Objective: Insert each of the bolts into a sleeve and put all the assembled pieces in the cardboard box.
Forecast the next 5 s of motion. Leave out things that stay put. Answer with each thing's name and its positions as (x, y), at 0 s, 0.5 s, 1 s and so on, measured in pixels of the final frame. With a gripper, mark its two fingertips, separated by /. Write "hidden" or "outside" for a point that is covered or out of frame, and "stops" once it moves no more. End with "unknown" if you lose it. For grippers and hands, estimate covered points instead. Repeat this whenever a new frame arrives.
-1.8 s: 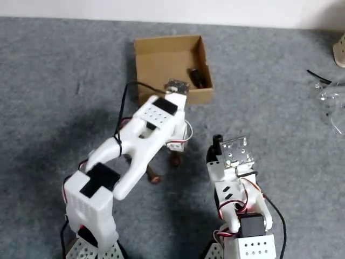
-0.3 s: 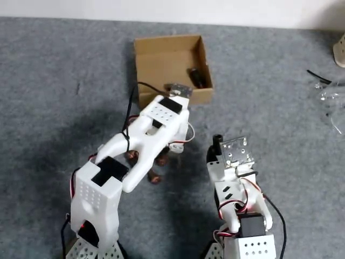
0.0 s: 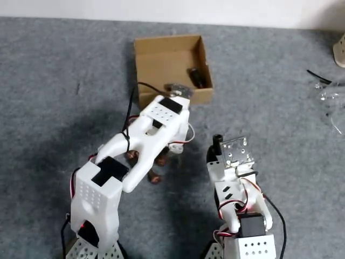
copper bolt: (166, 148) (160, 139) hidden hidden (93, 141) (95, 135) (101, 145) (101, 145) (101, 145) (101, 146) (100, 142)
left gripper: (163, 147)/(179, 163) (156, 137)/(163, 140) (115, 141)/(122, 145) (100, 140)/(104, 146) (88, 138)/(89, 146) (89, 133)/(92, 143) (91, 129)/(98, 148) (90, 132)/(110, 140) (90, 139)/(112, 138) (92, 151)/(108, 142) (93, 147)/(105, 139)

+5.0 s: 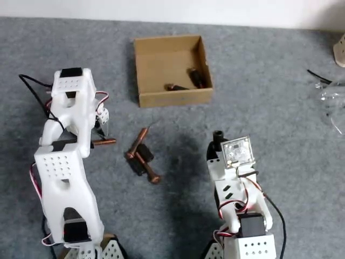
copper bolt: (100, 142) (99, 141) (99, 140) (91, 118) (67, 83) (53, 107) (50, 143) (79, 136) (109, 119) (115, 116) (113, 114)
black sleeve: (219, 141) (219, 141) (219, 141) (219, 141) (219, 141) (219, 141) (219, 141) (219, 141) (219, 141) (207, 145) (183, 153)
left gripper: (93, 147)/(105, 139) (95, 146)/(105, 139) (98, 145)/(105, 140) (91, 123)/(97, 117) (67, 89)/(74, 83) (56, 114)/(64, 106) (55, 149)/(63, 142) (82, 139)/(89, 134) (109, 122)/(117, 117) (115, 118)/(123, 114) (114, 116)/(122, 112)
right gripper: (213, 141)/(224, 139) (213, 141)/(224, 139) (213, 141)/(224, 139) (213, 141)/(224, 139) (213, 141)/(224, 139) (213, 141)/(224, 139) (213, 141)/(224, 139) (213, 141)/(224, 139) (213, 141)/(224, 139) (200, 146)/(212, 143) (177, 155)/(187, 149)

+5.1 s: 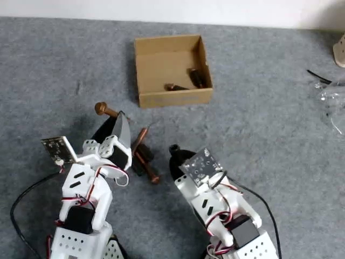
copper bolt: (113, 113) (126, 122) (139, 130) (149, 138) (154, 145) (157, 149) (167, 159) (167, 161) (174, 153) (181, 143) (188, 137)
black sleeve: (177, 154) (173, 156) (169, 157) (167, 158) (167, 158) (167, 159) (167, 159) (167, 160) (174, 153) (182, 143) (188, 138)
left gripper: (114, 116)/(121, 111) (127, 125)/(134, 120) (139, 133)/(147, 130) (150, 141)/(157, 138) (154, 148)/(162, 145) (154, 149)/(168, 148) (146, 146)/(185, 150) (124, 137)/(168, 134) (113, 132)/(143, 130) (106, 128)/(116, 128) (102, 127)/(105, 128)
right gripper: (171, 158)/(181, 151) (167, 158)/(176, 151) (162, 158)/(171, 151) (160, 158)/(168, 150) (161, 158)/(169, 150) (161, 159)/(169, 150) (160, 158)/(169, 150) (160, 158)/(169, 150) (166, 151)/(176, 144) (174, 143)/(185, 135) (181, 138)/(192, 131)

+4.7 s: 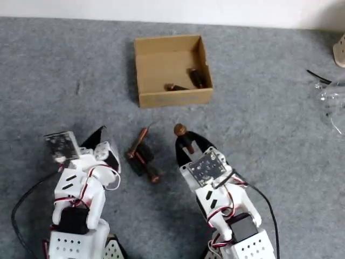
copper bolt: (184, 139) (190, 136) (197, 134) (196, 117) hidden hidden (194, 65) (190, 74) (187, 83) stops
black sleeve: (185, 139) (191, 137) (197, 135) (196, 118) hidden hidden hidden hidden (187, 83) stops
right gripper: (177, 139)/(188, 132) (183, 137)/(194, 130) (189, 134)/(200, 127) (189, 121)/(200, 115) (193, 83)/(203, 78) (192, 71)/(201, 66) (189, 67)/(198, 63) (184, 72)/(198, 65) (180, 78)/(197, 68) (190, 64)/(206, 58) (190, 43)/(206, 42)

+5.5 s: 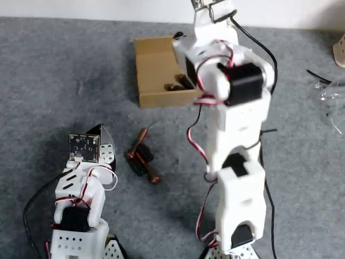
black sleeve: (144, 153) (144, 153) (144, 153) hidden hidden hidden hidden hidden hidden hidden (172, 148)
left gripper: (100, 124)/(103, 125) (100, 124)/(103, 125) (91, 124)/(94, 124) (88, 124)/(92, 124) (88, 124)/(92, 124) (88, 124)/(92, 124) (88, 124)/(92, 124) (88, 124)/(92, 124) (88, 124)/(92, 124) (89, 124)/(92, 124) (97, 126)/(101, 126)
right gripper: (174, 41)/(180, 33) (159, 96)/(165, 87) (157, 137)/(168, 127) (140, 154)/(153, 143) (135, 158)/(149, 147) (134, 158)/(149, 148) (136, 158)/(149, 149) (140, 154)/(150, 147) (146, 149)/(154, 142) (152, 147)/(161, 140) (166, 152)/(176, 145)

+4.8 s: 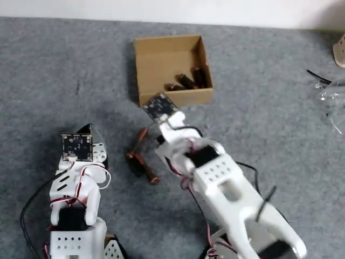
black sleeve: (164, 144) (185, 154) (186, 157) (186, 160) stops
left gripper: (89, 124)/(93, 124) (109, 129)/(113, 130) (121, 141)/(125, 142) (129, 155)/(136, 156) (141, 165)/(150, 165) (141, 171)/(152, 169) (142, 171)/(154, 167) (143, 172)/(155, 167) (144, 172)/(156, 167) (145, 172)/(155, 167) (146, 170)/(153, 167)
right gripper: (158, 148)/(167, 141) (179, 157)/(189, 151) (180, 160)/(189, 154) (180, 163)/(190, 156) stops

